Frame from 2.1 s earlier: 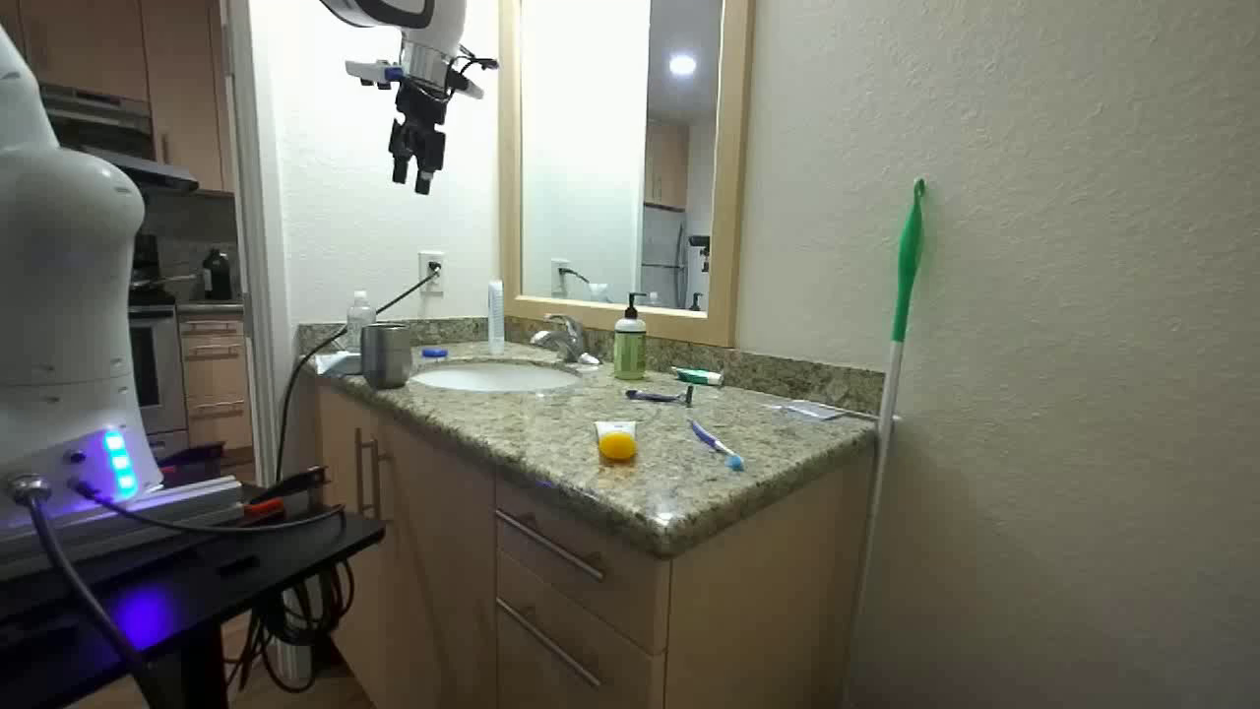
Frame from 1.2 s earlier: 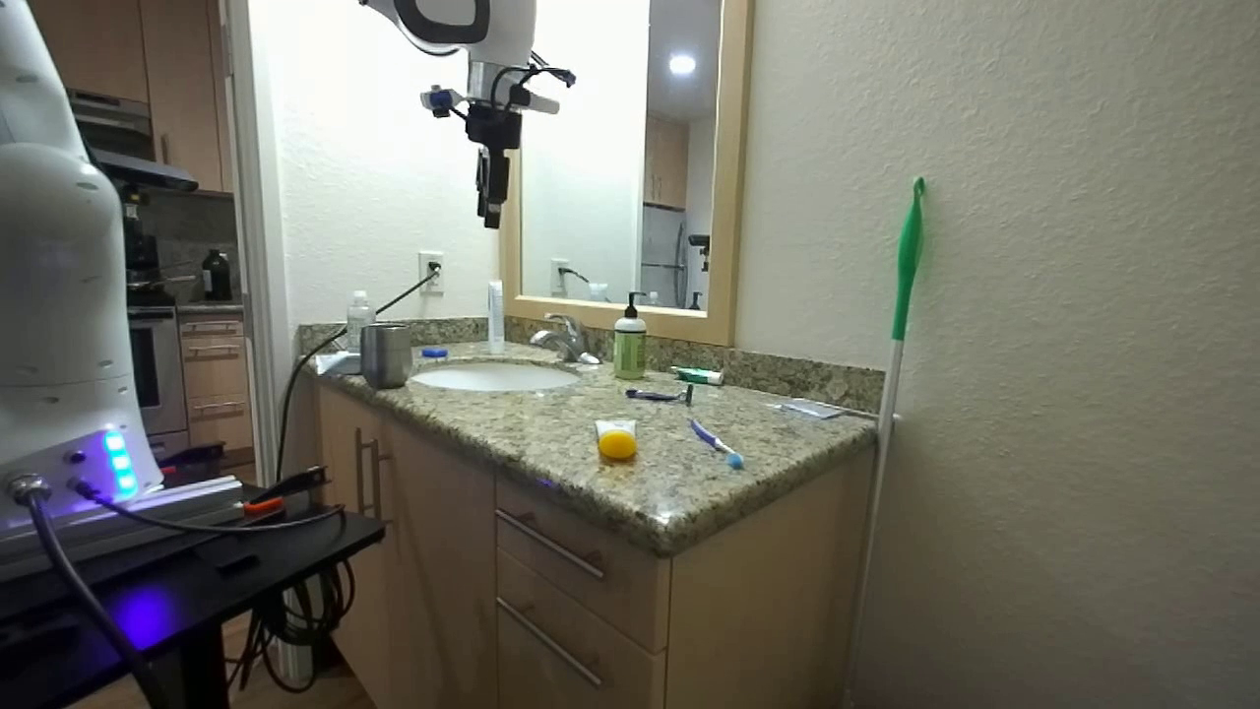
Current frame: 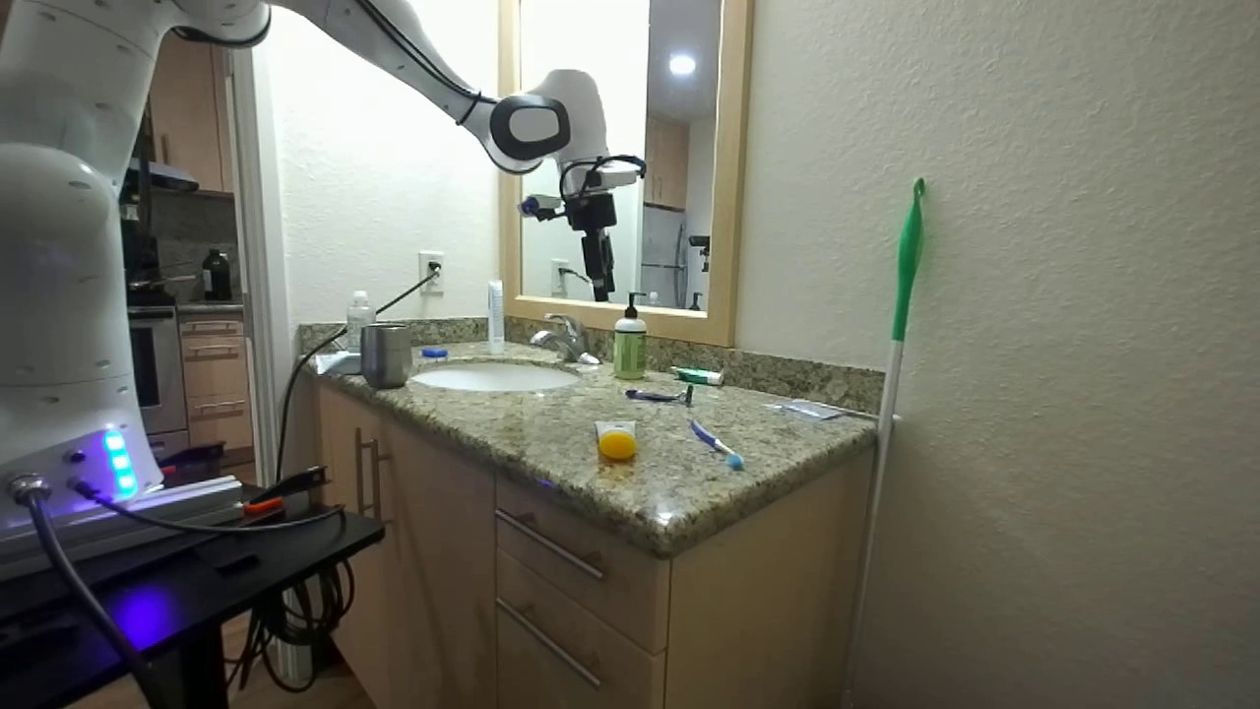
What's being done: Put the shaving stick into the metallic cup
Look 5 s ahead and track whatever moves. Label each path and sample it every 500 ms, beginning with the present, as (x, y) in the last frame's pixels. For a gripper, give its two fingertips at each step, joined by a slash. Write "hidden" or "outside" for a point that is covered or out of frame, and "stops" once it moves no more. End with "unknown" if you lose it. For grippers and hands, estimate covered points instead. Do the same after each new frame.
dark blue razor: (661, 396) (661, 396) (661, 396) (661, 396) (661, 396) (661, 396) (661, 396) (652, 396) (648, 392) (640, 338) (599, 305)
gripper: (604, 301)/(609, 294) (650, 330)/(663, 315) (653, 342)/(667, 328) (653, 380)/(672, 367) (655, 392)/(676, 380) (656, 400)/(678, 388) (660, 413)/(680, 402) (669, 410)/(677, 406) (675, 403)/(678, 401) (667, 337)/(668, 335) (620, 304)/(618, 302)

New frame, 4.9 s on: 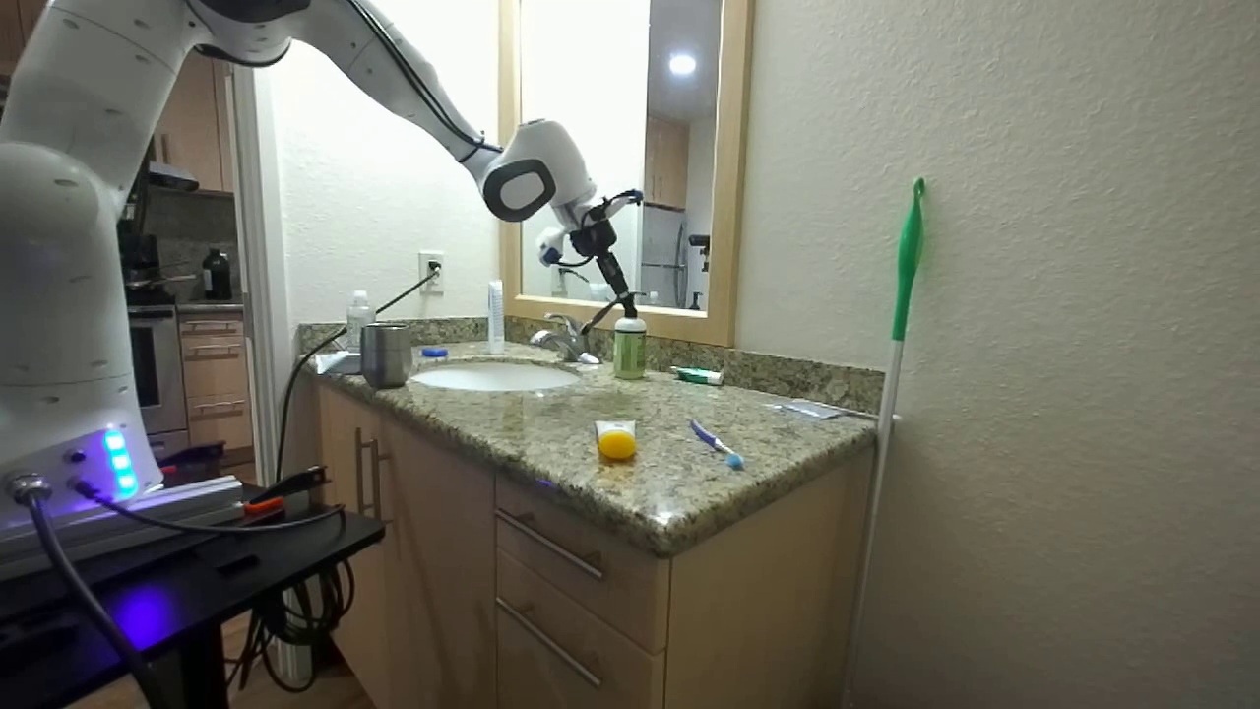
dark blue razor: (608, 309) (538, 276) (510, 252) (475, 249) (416, 245) (393, 257) (396, 266) (399, 275) (397, 288) (395, 295) (397, 313)
gripper: (629, 308)/(627, 306) (552, 271)/(549, 270) (530, 248)/(527, 247) (491, 253)/(487, 252) (424, 214)/(419, 213) (407, 253)/(401, 250) (409, 260)/(404, 257) (414, 263)/(410, 260) (415, 274)/(410, 271) stops

